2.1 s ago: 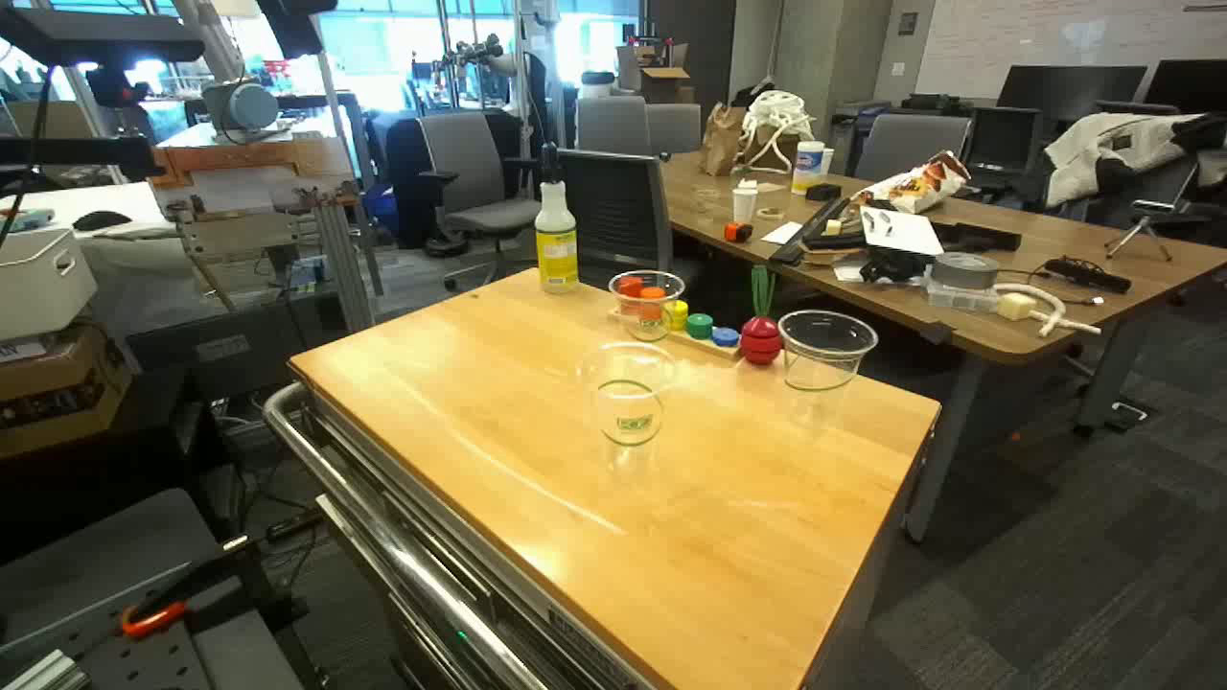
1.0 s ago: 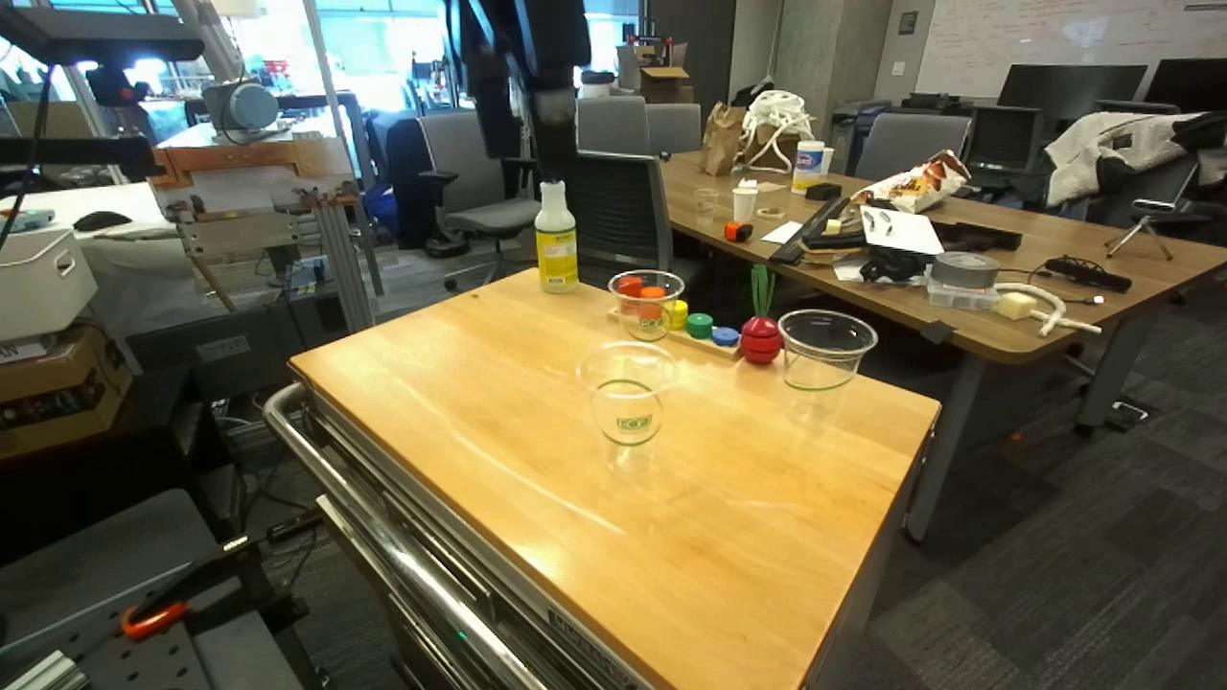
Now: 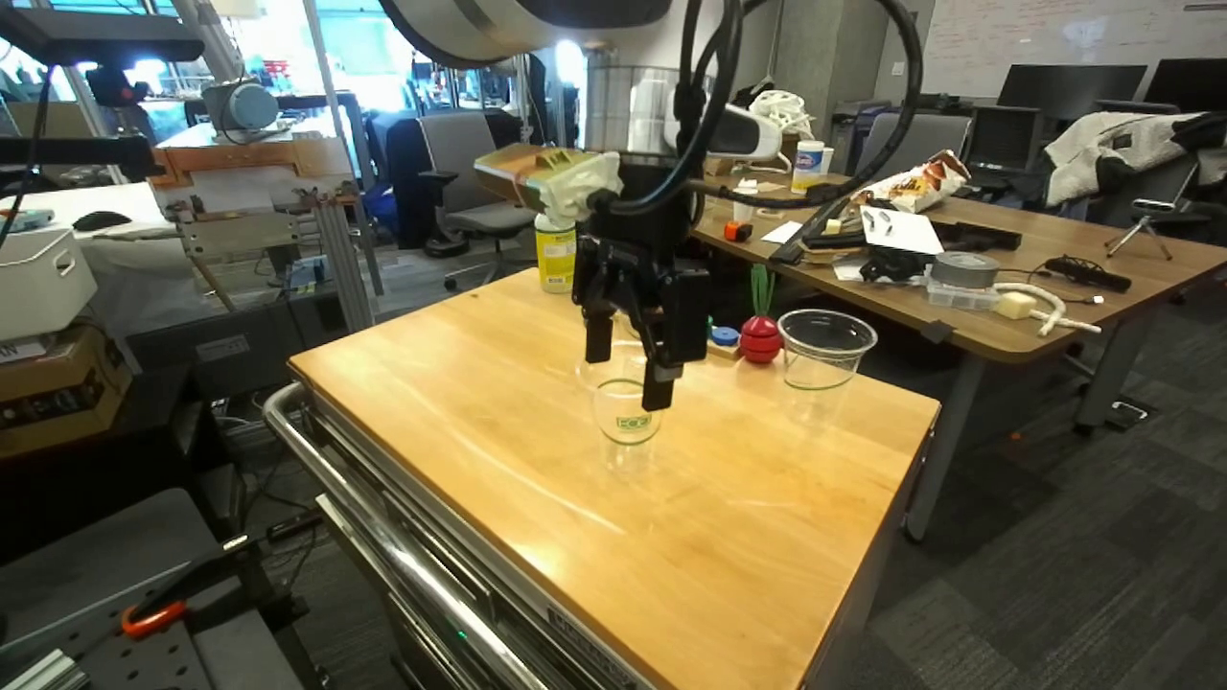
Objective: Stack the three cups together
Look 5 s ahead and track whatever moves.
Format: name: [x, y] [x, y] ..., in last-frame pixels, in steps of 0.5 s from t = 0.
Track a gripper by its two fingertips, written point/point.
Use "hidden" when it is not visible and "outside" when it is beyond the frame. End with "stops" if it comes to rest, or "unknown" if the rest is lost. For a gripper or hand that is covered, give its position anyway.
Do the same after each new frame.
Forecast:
clear plastic cup with green logo: [627, 404] [626, 407] [628, 413] [634, 398] [656, 320] [758, 207] [804, 194] [822, 233] [828, 260] [828, 282] [828, 319]
gripper: [657, 407]/[600, 366] [657, 444]/[614, 397] [656, 455]/[641, 437] [649, 431]/[647, 428] [658, 321]/[656, 318] [789, 152]/[786, 151] [850, 198]/[847, 196] [871, 241]/[867, 239] [835, 260]/[831, 258] [854, 284]/[851, 282] [862, 316]/[858, 313]

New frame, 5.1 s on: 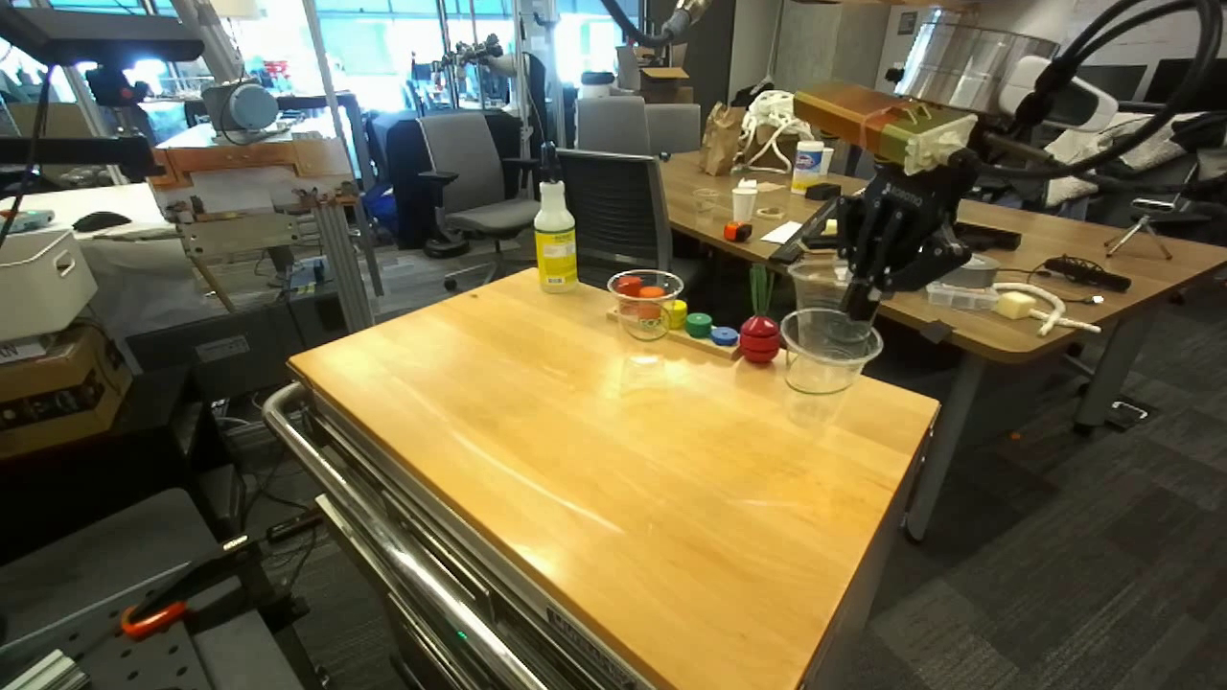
clear plastic cup with green logo: [828, 324] [828, 348] [826, 362] [819, 360] [813, 359] [788, 305] [744, 192] [663, 178] [641, 222] [639, 249] [640, 272]
clear plastic cup with green stripe: [824, 368] [826, 369] [824, 369] [818, 368] [812, 367] [788, 313] [744, 199] [665, 184] [643, 228] [640, 254] [640, 278]
gripper: [860, 322]/[852, 317] [877, 336]/[830, 303] [880, 352]/[814, 308] [855, 389]/[808, 354] [833, 386]/[823, 378] [821, 329]/[818, 326] [767, 176]/[764, 173] [674, 162]/[671, 159] [651, 215]/[649, 212] [643, 250]/[641, 247] [653, 272]/[651, 269]

